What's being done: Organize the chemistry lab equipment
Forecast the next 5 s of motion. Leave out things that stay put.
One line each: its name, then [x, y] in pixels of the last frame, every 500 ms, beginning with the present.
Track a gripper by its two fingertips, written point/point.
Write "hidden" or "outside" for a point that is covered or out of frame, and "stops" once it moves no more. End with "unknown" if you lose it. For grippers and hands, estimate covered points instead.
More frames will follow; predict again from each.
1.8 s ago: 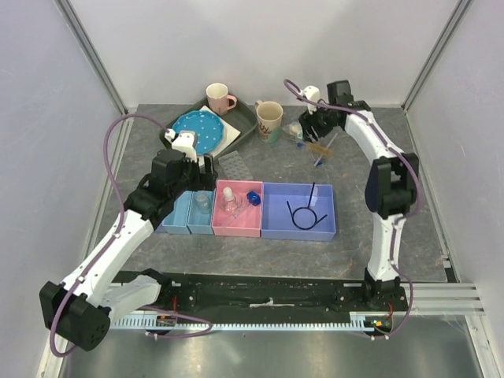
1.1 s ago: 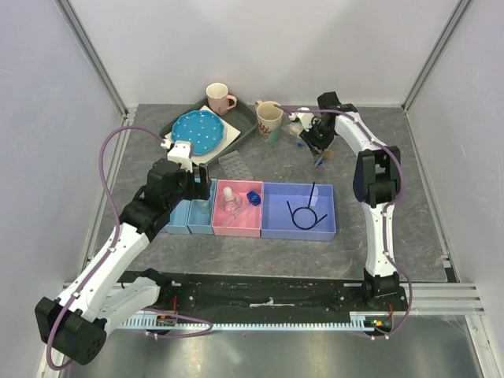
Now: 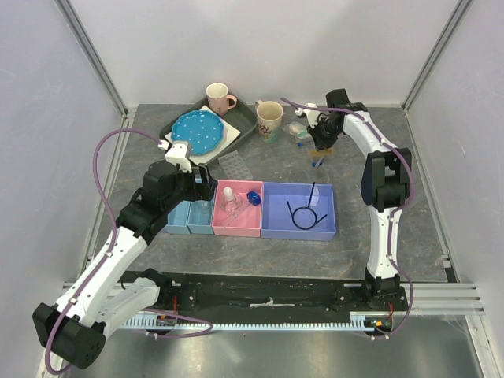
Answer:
tan bristle test-tube brush: [321, 151] [320, 151] [320, 151] [322, 151] [323, 151] [321, 150] [310, 152] [287, 158] [284, 158] [280, 161] [273, 163]
robot's left gripper: [192, 179]/[216, 181] [205, 181]/[226, 182] [205, 182]/[226, 183] [206, 183]/[227, 184] [206, 183]/[227, 184] [207, 182]/[228, 183] [236, 160]/[248, 158] [264, 136]/[273, 131] [270, 145]/[279, 143] [274, 145]/[274, 145] [275, 148]/[275, 148]
robot's right gripper: [317, 149]/[317, 149] [316, 150]/[325, 136] [319, 148]/[322, 132] [319, 153]/[321, 143] [319, 154]/[320, 153] [319, 146]/[319, 146] [301, 148]/[301, 148] [282, 163]/[282, 163] [278, 159]/[278, 159] [277, 163]/[277, 163] [276, 166]/[276, 166]

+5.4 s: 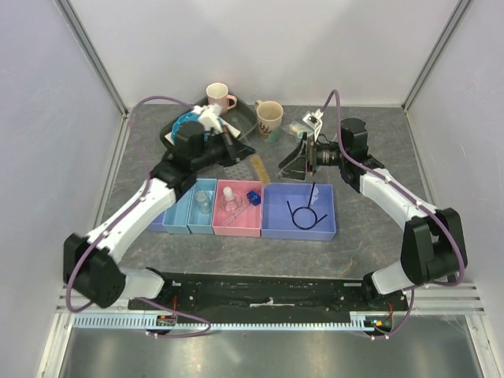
tan bristle test-tube brush: [257, 164] [180, 186] [172, 205] [175, 208] [178, 210] stops
small plastic bag with pale contents: [299, 132] [301, 132] [301, 132] [301, 132] [301, 132] [301, 132] [301, 132] [301, 131] [304, 127] [316, 120] [298, 146]
robot's left gripper: [254, 150]/[254, 150] [177, 172]/[177, 172] [171, 192]/[171, 192] [166, 194]/[179, 193] [158, 185]/[186, 182] [163, 191]/[190, 189] [163, 189]/[190, 187] [161, 190]/[188, 188] [161, 191]/[188, 189] [184, 188]/[206, 185] [240, 189]/[250, 181]
robot's right gripper: [277, 175]/[279, 166] [301, 184]/[310, 167] [308, 188]/[317, 172] [310, 189]/[319, 173] [320, 175]/[332, 159] [324, 151]/[340, 138] [299, 136]/[316, 124] [296, 136]/[310, 126] [303, 127]/[303, 127] [329, 111]/[329, 111] [303, 158]/[303, 158]

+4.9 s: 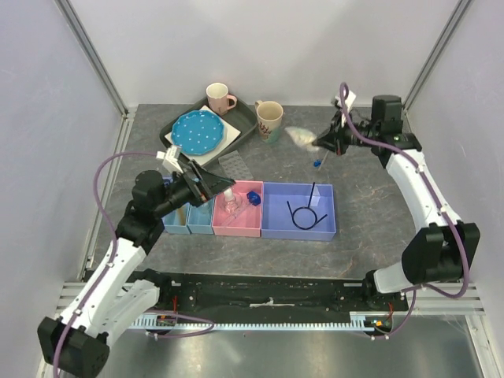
small plastic bag with pale contents: [302, 138] [289, 165] [284, 177] [264, 177] [204, 182] [162, 193] [159, 202] [157, 207] stops
robot's left gripper: [223, 188]/[234, 181] [263, 182]/[275, 166] [281, 178]/[286, 172] [272, 176]/[272, 175] [192, 171]/[193, 170] [154, 187]/[156, 186] [144, 199]/[165, 191] [140, 191]/[157, 183] [157, 204]/[161, 202] [160, 196]/[167, 193] [171, 178]/[194, 176]
robot's right gripper: [313, 142]/[313, 142] [295, 172]/[295, 172] [292, 177]/[292, 177] [291, 184]/[292, 175] [308, 180]/[313, 163] [321, 180]/[329, 165] [321, 181]/[329, 166] [321, 182]/[329, 167] [322, 182]/[330, 167] [324, 181]/[332, 167] [332, 149]/[350, 132]

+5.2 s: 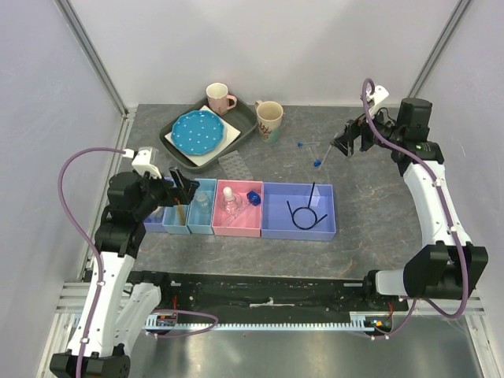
robot's right gripper: [331, 141]/[350, 126] [327, 144]/[348, 139] [324, 148]/[340, 148] [321, 141]/[332, 141] [313, 137]/[321, 133] [305, 148]/[314, 138] [300, 147]/[307, 135] [316, 139]/[327, 134] [323, 146]/[337, 146] [326, 147]/[338, 148] [327, 153]/[337, 154]

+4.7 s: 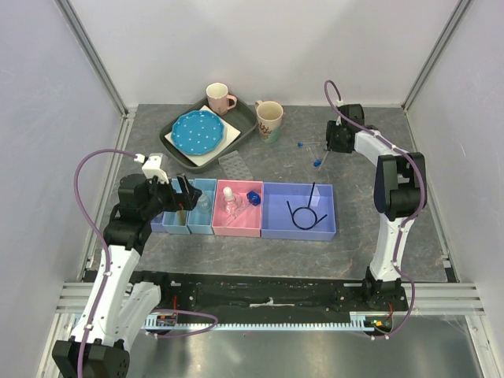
thin clear glass rod: [328, 152] [331, 153] [338, 154] [345, 151] [342, 147] [337, 142] [329, 138] [322, 140] [318, 143] [301, 149] [252, 155]
robot's left gripper: [176, 190]/[200, 191] [176, 190]/[200, 191] [176, 190]/[200, 191] [176, 190]/[200, 191] [186, 191]/[207, 194] [237, 181]/[253, 183] [293, 166]/[308, 161] [314, 165]/[326, 162] [322, 162]/[322, 161] [306, 166]/[306, 166] [259, 172]/[259, 172]
robot's right gripper: [326, 149]/[338, 150] [327, 152]/[336, 153] [340, 152]/[340, 152] [349, 155]/[349, 155] [344, 147]/[344, 147] [339, 138]/[339, 138] [331, 139]/[331, 139] [324, 140]/[324, 140] [321, 142]/[321, 142] [312, 144]/[319, 147] [307, 158]/[315, 151]

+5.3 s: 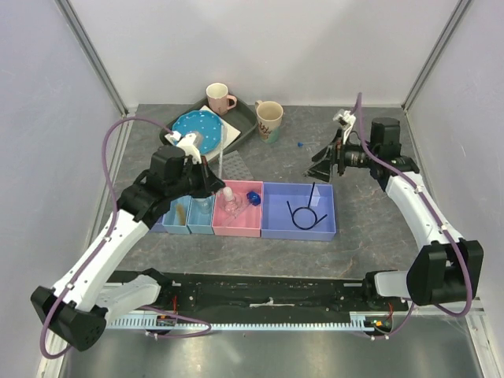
thin clear glass rod: [220, 159] [172, 170] [143, 183] [143, 189] [144, 194] [145, 199] [161, 199] [177, 198] [193, 199] [204, 206] [200, 216]
robot's left gripper: [224, 184]/[224, 184] [175, 195]/[175, 195] [155, 212]/[155, 212] [160, 221]/[160, 221] [160, 225]/[160, 225] [162, 226]/[162, 226] [169, 221]/[169, 221] [187, 217]/[187, 217] [201, 216]/[201, 216] [206, 226]/[206, 226] [204, 232]/[204, 232]
robot's right gripper: [303, 173]/[310, 159] [238, 203]/[234, 176] [199, 206]/[199, 181] [202, 209]/[203, 190] [201, 205]/[202, 194] [195, 196]/[196, 184] [210, 196]/[211, 182] [245, 212]/[246, 200] [247, 215]/[248, 203] [249, 219]/[250, 207] [248, 219]/[251, 202]

